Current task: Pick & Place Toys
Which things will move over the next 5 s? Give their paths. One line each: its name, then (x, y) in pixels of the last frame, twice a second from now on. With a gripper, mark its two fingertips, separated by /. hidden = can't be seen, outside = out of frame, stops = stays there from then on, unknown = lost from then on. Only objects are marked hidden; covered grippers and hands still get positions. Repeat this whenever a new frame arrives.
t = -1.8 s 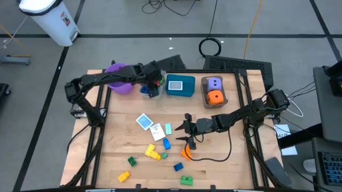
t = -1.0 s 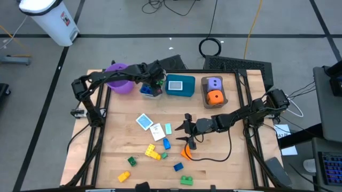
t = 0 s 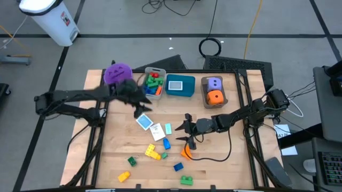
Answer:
orange toy block: (186, 153) (186, 153) (186, 153) (186, 153) (187, 150) (187, 144) (187, 141) (186, 139) (185, 139) (184, 138) (178, 138)
robot's left gripper: (151, 103)/(152, 110) (158, 129)/(155, 138) (156, 142)/(153, 152) (155, 147)/(152, 156) (155, 147)/(152, 156) (154, 147)/(152, 156) (154, 147)/(152, 156) (154, 147)/(152, 156) (154, 147)/(152, 156) (155, 147)/(152, 156) (158, 140)/(156, 149)
robot's right gripper: (175, 139)/(175, 131) (181, 153)/(180, 145) (178, 165)/(178, 157) (181, 165)/(183, 157) (187, 154)/(189, 147) (189, 147)/(191, 140) (188, 145)/(191, 139) (188, 139)/(188, 137) (188, 136)/(188, 136) (187, 136)/(187, 136) (181, 135)/(181, 135)

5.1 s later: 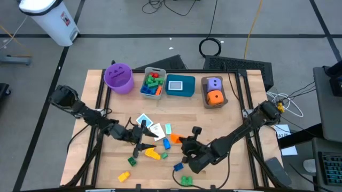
orange toy block: (176, 139) (169, 143) (169, 144) (168, 144) (168, 145) (168, 144) (168, 145) (165, 134) (161, 109) (157, 80) hidden
robot's left gripper: (158, 138)/(157, 147) (163, 142)/(160, 152) (174, 144)/(171, 154) (174, 138)/(172, 147) (174, 141)/(172, 146) (174, 141)/(173, 147) (174, 141)/(172, 148) (169, 134)/(168, 139) (161, 97)/(161, 103) (155, 76)/(157, 81) (160, 74)/(162, 78)
robot's right gripper: (179, 136)/(179, 136) (173, 142)/(173, 142) (173, 143)/(173, 143) (172, 144)/(172, 144) (172, 144)/(172, 143) (172, 146)/(172, 141) (178, 148)/(179, 141) (181, 146)/(182, 139) (181, 140)/(182, 134) (179, 132)/(180, 127) (178, 133)/(179, 127)

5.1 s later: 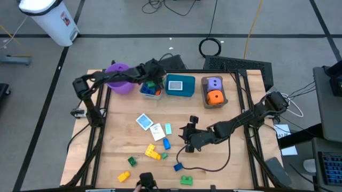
robot's left gripper: (160, 73)/(162, 77) (155, 70)/(159, 77) (147, 69)/(151, 77) (145, 96)/(147, 103) (152, 119)/(151, 128) (155, 141)/(154, 151) (160, 142)/(159, 152) (158, 146)/(157, 156) (157, 149)/(155, 159) stops
robot's right gripper: (178, 135)/(179, 129) (179, 136)/(180, 130) (179, 136)/(179, 130) (171, 131)/(172, 125) (169, 131)/(170, 125) (169, 144)/(168, 138) (170, 159)/(169, 153) (165, 157)/(163, 151) (165, 157)/(163, 151) (164, 154)/(163, 152) (163, 153)/(163, 153)

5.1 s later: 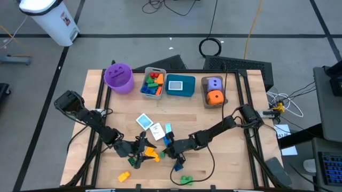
small green toy block: (162, 155) (163, 150) (164, 145) (163, 140) (162, 139) (163, 138) (165, 113) (157, 89) (156, 84) stops
robot's left gripper: (157, 149)/(155, 158) (159, 140)/(160, 149) (165, 136)/(165, 143) (165, 136)/(166, 144) (165, 137)/(165, 143) (165, 138)/(165, 143) (169, 113)/(170, 117) (156, 85)/(160, 88) (153, 87)/(156, 91) (152, 85)/(157, 90) (154, 96)/(157, 101)
robot's right gripper: (162, 152)/(162, 152) (163, 147)/(163, 147) (164, 143)/(164, 143) (164, 138)/(164, 138) (163, 138)/(163, 138) (164, 138)/(164, 136) (174, 138)/(174, 132) (176, 138)/(176, 132) stops

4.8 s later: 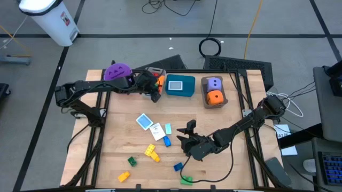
small green toy block: (156, 85) (155, 88) (155, 92) stops
yellow toy block: (154, 156) (154, 156) (154, 156) (154, 156) (155, 156) (155, 155) (157, 154) (157, 155) (157, 155) (157, 152) (159, 136)
robot's left gripper: (155, 86)/(160, 91) (152, 110)/(154, 115) (158, 135)/(158, 142) (155, 149)/(154, 156) (156, 154)/(155, 160) (156, 151)/(156, 157) (160, 150)/(158, 157) (159, 154)/(156, 161) (159, 149)/(155, 159) (159, 149)/(156, 158) (161, 150)/(158, 155)
robot's right gripper: (177, 136)/(177, 130) (177, 136)/(177, 130) (177, 136)/(177, 130) (172, 150)/(171, 144) stops

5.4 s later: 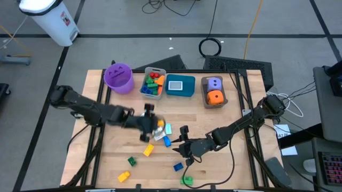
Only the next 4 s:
yellow toy block: (160, 123) (157, 90) (156, 80) (157, 77) (154, 77) (152, 79) stops
robot's left gripper: (161, 120)/(160, 126) (156, 83)/(157, 88) (158, 80)/(160, 85) (158, 77)/(160, 81) (154, 73)/(159, 78) (147, 68)/(151, 75) (136, 84)/(139, 91) (142, 112)/(141, 119) (142, 129)/(141, 137)

